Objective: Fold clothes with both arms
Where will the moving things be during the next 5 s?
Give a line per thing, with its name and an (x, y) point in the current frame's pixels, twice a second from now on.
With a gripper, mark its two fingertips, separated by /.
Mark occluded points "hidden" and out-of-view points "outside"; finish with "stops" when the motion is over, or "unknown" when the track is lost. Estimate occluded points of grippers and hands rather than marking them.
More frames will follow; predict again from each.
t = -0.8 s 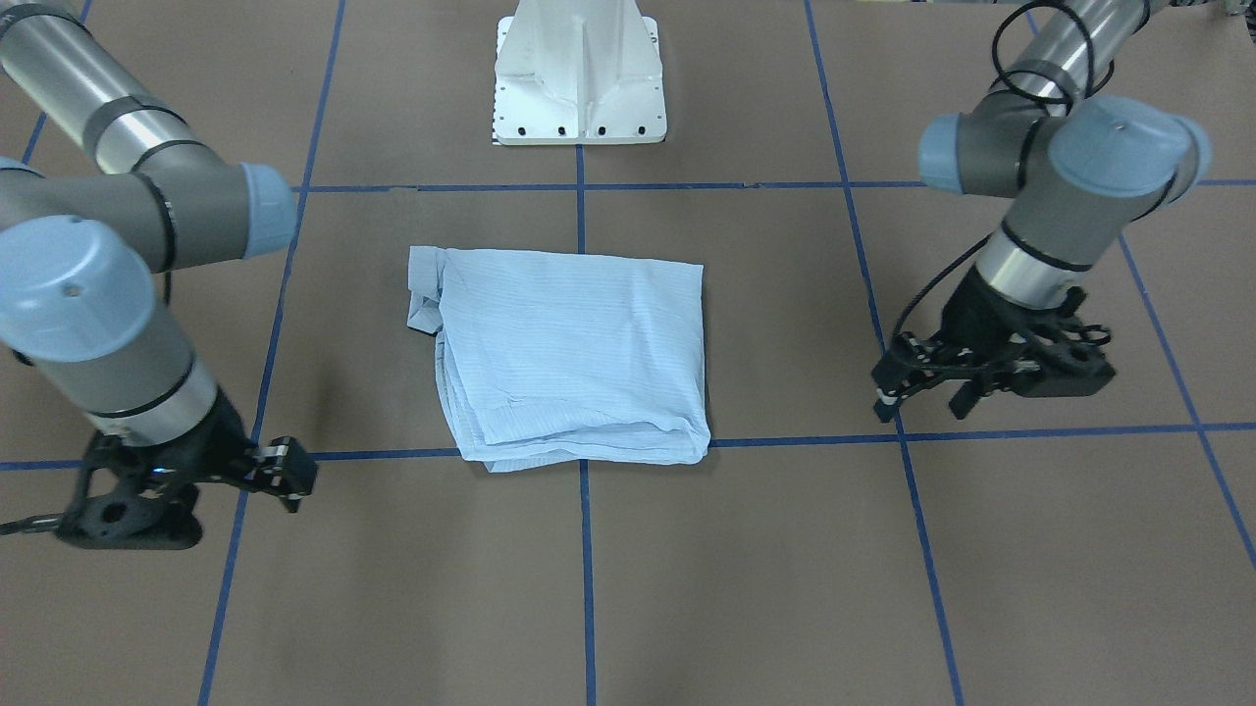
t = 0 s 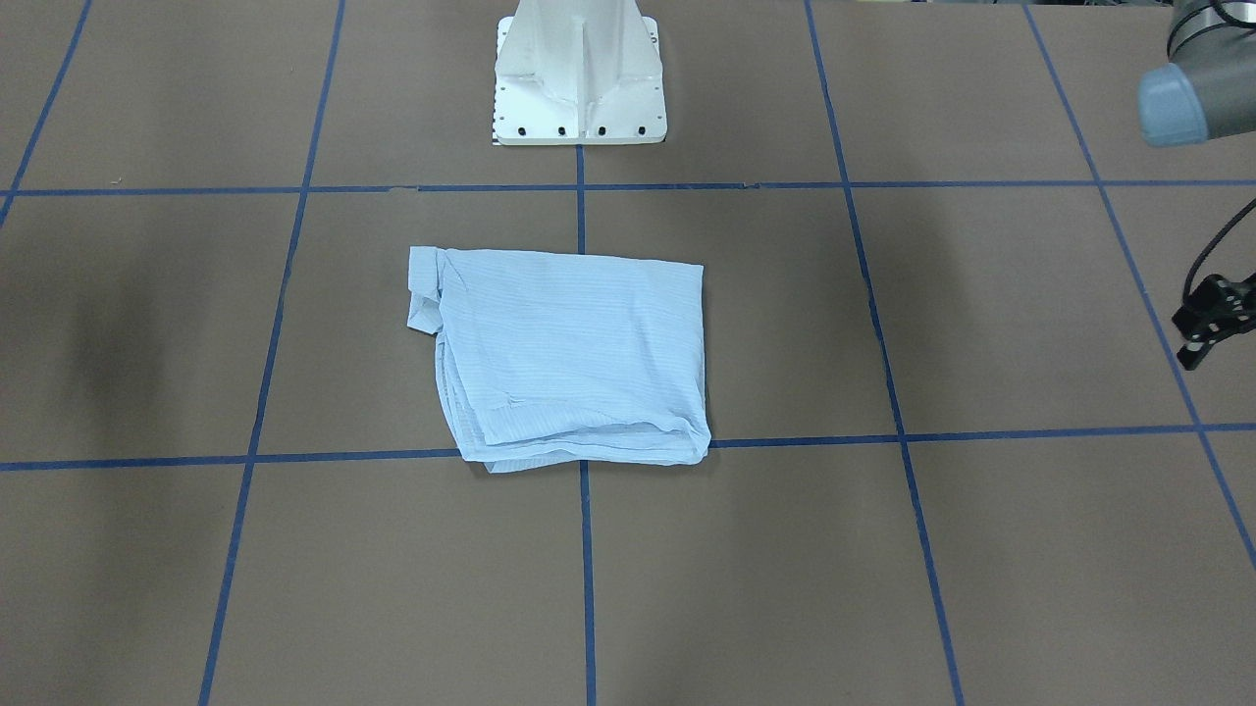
robot's left gripper: outside/(1233, 349) outside outside outside outside outside outside outside outside stops

